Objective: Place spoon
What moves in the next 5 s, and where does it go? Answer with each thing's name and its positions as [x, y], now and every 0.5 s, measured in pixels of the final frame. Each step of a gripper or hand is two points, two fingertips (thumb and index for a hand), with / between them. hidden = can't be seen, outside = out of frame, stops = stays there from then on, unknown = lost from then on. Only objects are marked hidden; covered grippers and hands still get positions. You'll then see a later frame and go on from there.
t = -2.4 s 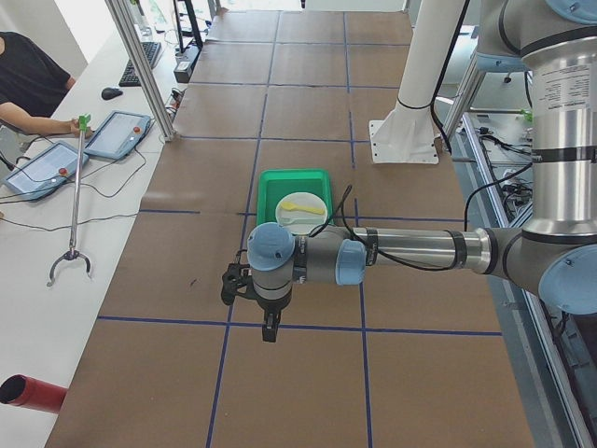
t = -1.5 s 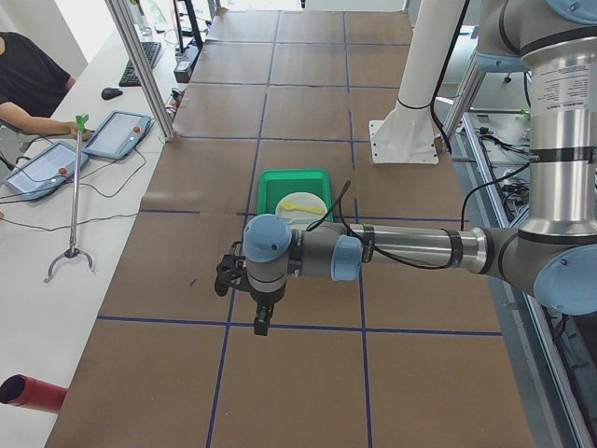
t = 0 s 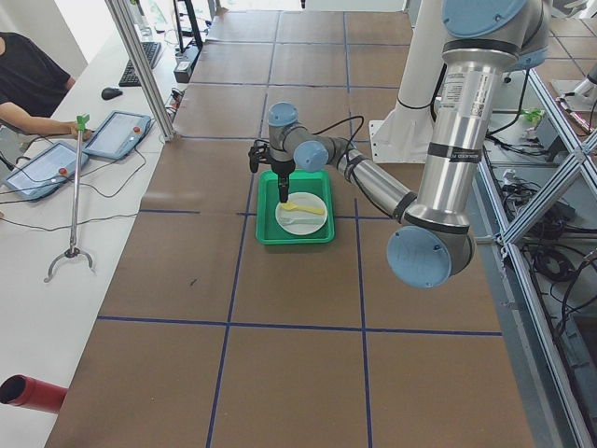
yellow plastic spoon: [301, 208] [301, 208] [301, 208] [301, 208] [301, 208] [301, 207] [300, 204] [298, 199] [298, 191] [297, 183] [298, 182]
robot gripper: [283, 203]/[284, 199] [289, 208]/[290, 204] [295, 213]/[296, 208] [299, 215]/[300, 210] [300, 212]/[300, 208] [300, 210]/[300, 206] [299, 207]/[301, 204] [297, 203]/[301, 199] [297, 194]/[299, 190] [296, 186]/[298, 182] [296, 185]/[298, 181]

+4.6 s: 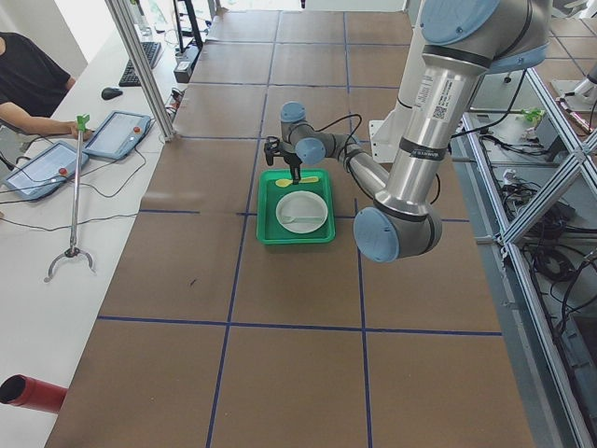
robot gripper: [296, 184]/[298, 180] [296, 185]/[298, 182] [297, 187]/[298, 183] [285, 185]/[286, 181] [259, 180]/[260, 176] [249, 249]/[252, 244] [246, 325]/[250, 319] [261, 347]/[263, 340] [272, 364]/[274, 357] stops
human hand on the left: [81, 123]/[92, 133] [82, 123]/[90, 132] [83, 123]/[89, 132] [83, 123]/[87, 131] [82, 122]/[87, 131] [82, 121]/[86, 129] [81, 119]/[86, 127] [79, 113]/[85, 120] [76, 109]/[82, 115] [68, 112]/[71, 119] [59, 115]/[61, 122]

